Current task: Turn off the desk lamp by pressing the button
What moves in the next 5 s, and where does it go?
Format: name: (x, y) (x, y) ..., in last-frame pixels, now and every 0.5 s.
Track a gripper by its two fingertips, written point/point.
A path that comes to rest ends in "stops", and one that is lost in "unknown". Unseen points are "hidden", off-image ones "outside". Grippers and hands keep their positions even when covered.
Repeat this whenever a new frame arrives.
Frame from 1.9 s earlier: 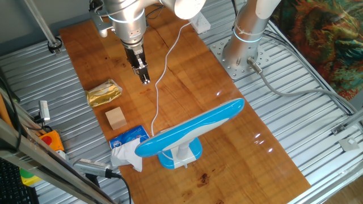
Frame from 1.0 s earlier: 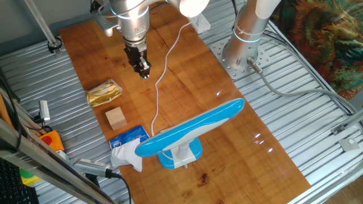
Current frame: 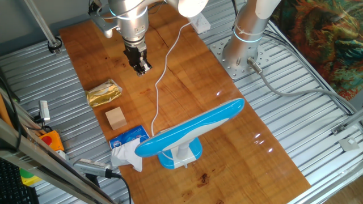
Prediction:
gripper: (140, 75)/(140, 75) (141, 81)/(141, 81) (142, 86)/(142, 86) (142, 92)/(142, 92) (142, 93)/(142, 93) (142, 93)/(142, 93) (142, 93)/(142, 93) (143, 93)/(143, 93) (143, 93)/(143, 93) (149, 96)/(149, 96) (163, 109)/(163, 109)

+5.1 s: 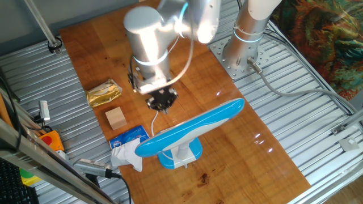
gripper: (166, 113)/(166, 113) (174, 126)/(174, 126) (178, 125)/(178, 125) (178, 128)/(178, 128) (178, 129)/(178, 129) (177, 130)/(177, 130) (174, 131)/(174, 131) (174, 131)/(174, 131) (173, 132)/(173, 132) (173, 131)/(173, 131) (171, 125)/(171, 125)

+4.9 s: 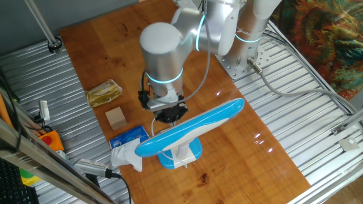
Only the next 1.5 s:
gripper: (173, 124)/(173, 124) (169, 117)/(169, 117) (164, 109)/(164, 109) (160, 105)/(160, 105)

